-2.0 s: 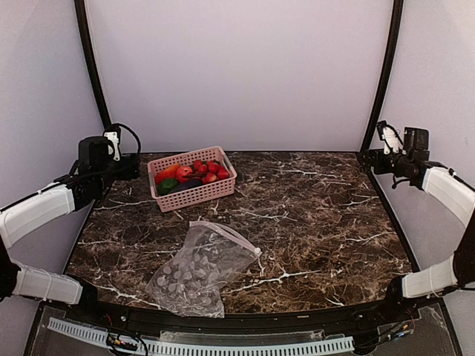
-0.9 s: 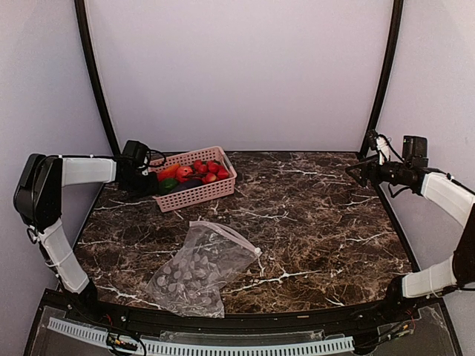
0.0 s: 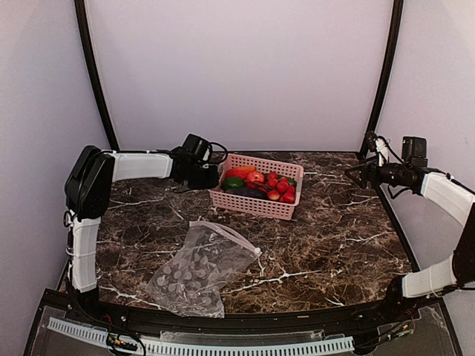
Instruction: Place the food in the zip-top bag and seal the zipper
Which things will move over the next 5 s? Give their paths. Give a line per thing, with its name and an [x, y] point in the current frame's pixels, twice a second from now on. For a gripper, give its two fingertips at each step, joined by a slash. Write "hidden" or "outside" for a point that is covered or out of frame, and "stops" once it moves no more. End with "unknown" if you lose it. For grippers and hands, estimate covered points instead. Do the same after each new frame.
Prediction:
pink perforated basket: [258, 187] [304, 216] [310, 218] stops
purple eggplant: [246, 194] [295, 226] [300, 228] stops
round green avocado: [233, 184] [278, 213] [280, 221] stops
bunch of small red fruits: [280, 188] [328, 219] stops
orange-red mango: [240, 173] [284, 199] [283, 204] stops
red apple: [255, 179] [302, 208] stops
dark green cucumber: [281, 180] [325, 208] [324, 205] stops
robot's left gripper: [216, 184]/[218, 184] [257, 211]/[260, 210] [262, 225]/[265, 223] [260, 211]/[275, 207] [203, 215]/[224, 219] [156, 239]/[172, 241] [142, 236]/[161, 237] [140, 231]/[161, 232] [137, 224]/[159, 224] [137, 225]/[159, 225] [140, 218]/[163, 220]
robot's right gripper: [346, 172]/[359, 164] [345, 173]/[358, 165] [345, 175]/[357, 167] [344, 177]/[356, 170] [310, 182]/[314, 169] [243, 220]/[244, 212] [220, 229]/[223, 222] [220, 240]/[221, 238] [220, 235]/[224, 229] [221, 233]/[225, 228] [224, 239]/[226, 237]

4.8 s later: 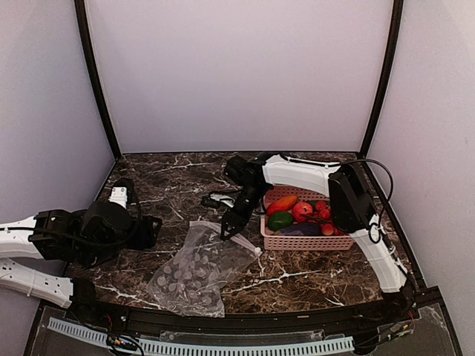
clear zip-top bag: [201, 269] [205, 250] [219, 214] [219, 213] [215, 217] [216, 218] [206, 203] [192, 180] [186, 176] [177, 170] [174, 170]
robot's left gripper: [138, 221]/[161, 222] [133, 196]/[160, 196] [158, 136]/[184, 139] [181, 156]/[201, 164] [194, 160]/[207, 168] [191, 178]/[195, 181] [189, 158]/[189, 159] [183, 139]/[184, 139] [189, 164]/[189, 165] [195, 153]/[196, 153] [163, 135]/[164, 135]
robot's right gripper: [223, 239]/[227, 234] [225, 222]/[225, 222] [226, 187]/[226, 186] [224, 191]/[223, 191] [218, 200]/[218, 200] [218, 199]/[218, 198] [211, 179]/[210, 178] [233, 166]/[228, 143] [296, 174]/[299, 164] [305, 195]/[306, 188] [294, 184]/[296, 178]

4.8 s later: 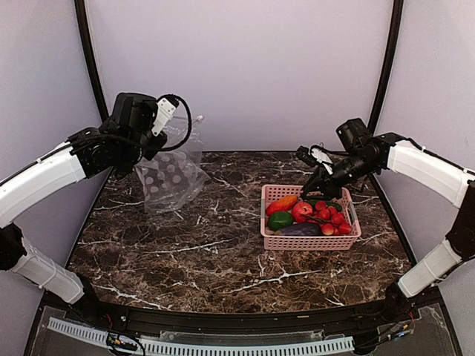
clear zip-top bag: [171, 166] [178, 177] [181, 180] [183, 180] [193, 188] [200, 195] [200, 195] [200, 195] [201, 192] [203, 191] [202, 197]
robot's left gripper: [152, 128]/[152, 128] [184, 162]/[184, 163] [192, 166]/[193, 166] [195, 168]/[195, 169] [205, 188]/[206, 189] [210, 188]/[210, 188] [210, 188]/[211, 189] [210, 188]/[210, 188] [211, 185]/[212, 185] [215, 187]/[217, 187] [211, 194]/[213, 195]
robot's right gripper: [302, 197]/[304, 191] [287, 121]/[283, 122] [299, 82]/[285, 95] [313, 86]/[294, 98] [310, 171]/[315, 160] [303, 218]/[303, 213] [304, 236]/[302, 224] [303, 240]/[302, 227] [300, 216]/[299, 207] [311, 227]/[309, 216] [315, 239]/[313, 224]

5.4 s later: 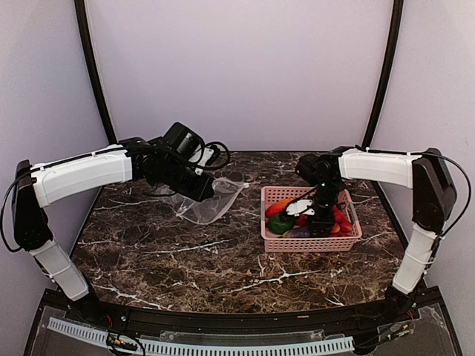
clear zip-top bag: [202, 197] [202, 195] [206, 190] [214, 185] [221, 186] [219, 188] [212, 189] [211, 187] [209, 189] [208, 192] [215, 202]
purple eggplant: [307, 233] [294, 210] [272, 183] [249, 154] [240, 138] [235, 144] [230, 162] [221, 185] [217, 192] [212, 200] [215, 224]
robot's left gripper: [211, 194]/[213, 195] [212, 192]/[214, 193] [220, 179]/[221, 179] [222, 168]/[222, 168] [226, 160]/[226, 160] [224, 167]/[224, 167] [215, 162]/[215, 162] [209, 168]/[210, 168] [209, 173]/[209, 173] [208, 175]/[208, 175] [202, 159]/[202, 159]
robot's right gripper: [314, 238]/[312, 226] [306, 210]/[304, 197] [275, 183]/[275, 172] [262, 161]/[259, 155] [249, 143]/[246, 140] [244, 156]/[244, 152] [240, 164]/[242, 155] [246, 167]/[245, 156] [234, 214]/[226, 192] [226, 204]/[226, 203] [225, 192]/[221, 179]

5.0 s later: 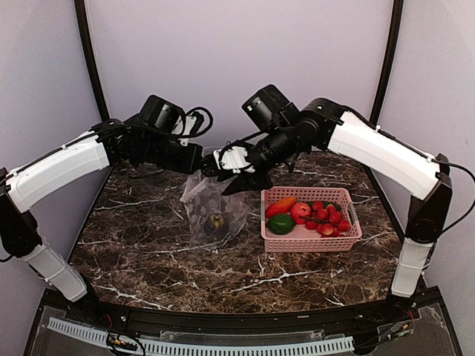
clear zip-top bag: [215, 204] [207, 181] [209, 189] [208, 186] [207, 190] [208, 195] [210, 194] [221, 193] [223, 194] [223, 195] [218, 195]
purple eggplant: [216, 225] [202, 199] [200, 206] [201, 208] [201, 212] [204, 218] [205, 218] [217, 220] [218, 220] [218, 218] [210, 224]
round green avocado: [281, 224] [281, 224] [281, 224] [280, 224] [279, 226] [278, 229] [279, 203] [273, 146] [261, 134] [233, 146] [225, 194]
robot's left gripper: [203, 164]/[204, 164] [201, 165]/[202, 165] [205, 174]/[205, 174] [201, 163]/[202, 163] [195, 163]/[196, 163] [198, 170]/[199, 170] [201, 166]/[202, 166] [210, 162]/[211, 162] stops
robot's right gripper: [225, 193]/[221, 181] [268, 186]/[266, 175] [288, 222]/[287, 207] [286, 229]/[288, 212] [284, 235]/[287, 219] [283, 235]/[285, 224] [284, 213]/[286, 200] [281, 152]/[279, 138] [267, 144]/[262, 132] [237, 156]/[236, 143] [236, 171]/[237, 150]

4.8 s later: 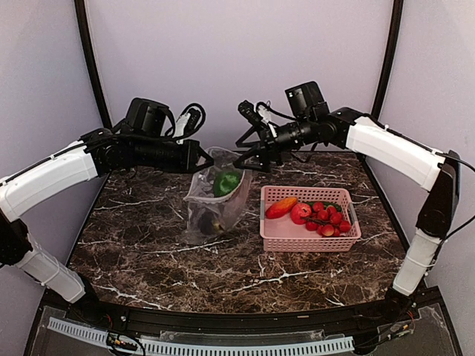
clear zip-top bag: [219, 195] [216, 196] [214, 198] [210, 196] [199, 182] [195, 193] [195, 193] [196, 194] [197, 194] [200, 195] [206, 193]
purple eggplant: [210, 223] [210, 225] [209, 226] [203, 224] [190, 211] [184, 222] [184, 222] [184, 222] [184, 222] [185, 222] [190, 222]
round green avocado: [227, 185] [223, 209] [220, 220] [216, 218] [203, 205] [196, 217] [197, 217] [197, 218] [198, 219] [201, 218] [208, 215]
bunch of small red fruits: [327, 220] [327, 220] [327, 220] [327, 220] [327, 220] [327, 220] [327, 220] [328, 220] [325, 217] [313, 192] [283, 155]
robot's left gripper: [212, 163]/[213, 163] [211, 163]/[212, 163] [205, 169]/[209, 169] [201, 166]/[202, 166] [189, 142]/[190, 142] [187, 160]/[187, 160] [185, 160]/[186, 160] [186, 162]/[187, 162] [187, 162]/[187, 162] [195, 164]/[195, 164] [201, 161]/[201, 161]
robot's right gripper: [235, 165]/[237, 146] [229, 198]/[226, 173] [226, 205]/[225, 204] [224, 202]/[224, 201] [232, 180]/[229, 159] [293, 218]/[294, 204] [301, 222]/[303, 208] [305, 224]/[306, 214] [309, 219]/[309, 218] [306, 165]/[306, 163] [278, 116]/[278, 115]

